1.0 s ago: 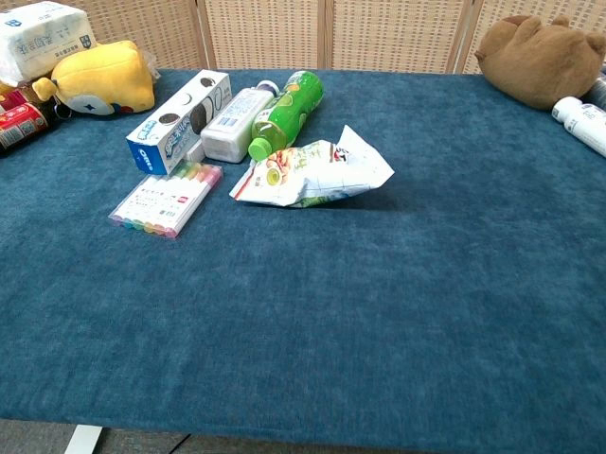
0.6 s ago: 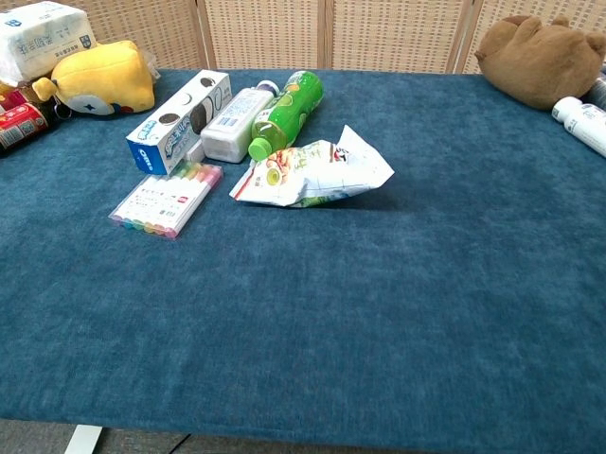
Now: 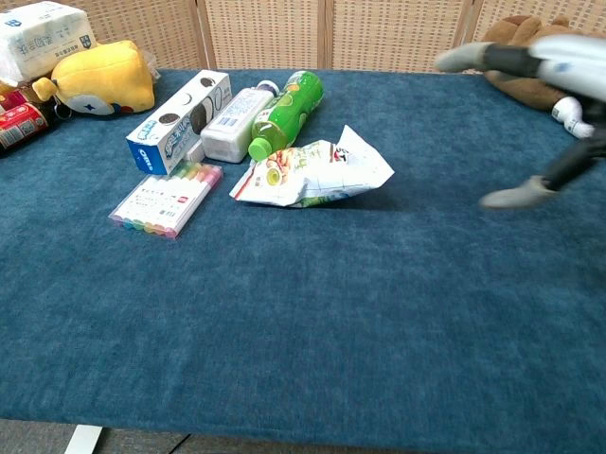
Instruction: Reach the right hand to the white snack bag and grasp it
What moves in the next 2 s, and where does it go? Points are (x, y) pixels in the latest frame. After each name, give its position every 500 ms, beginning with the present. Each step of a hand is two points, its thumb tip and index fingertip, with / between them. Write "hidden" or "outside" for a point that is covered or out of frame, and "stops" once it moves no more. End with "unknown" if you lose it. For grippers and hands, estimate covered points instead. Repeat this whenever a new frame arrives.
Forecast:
white snack bag: (316, 174) (316, 174) (316, 174) (311, 181) (308, 135)
right robot hand: (483, 201)/(437, 64) (346, 201)/(310, 96) (335, 201)/(305, 115) (322, 209)/(306, 147) (316, 169)/(308, 109)

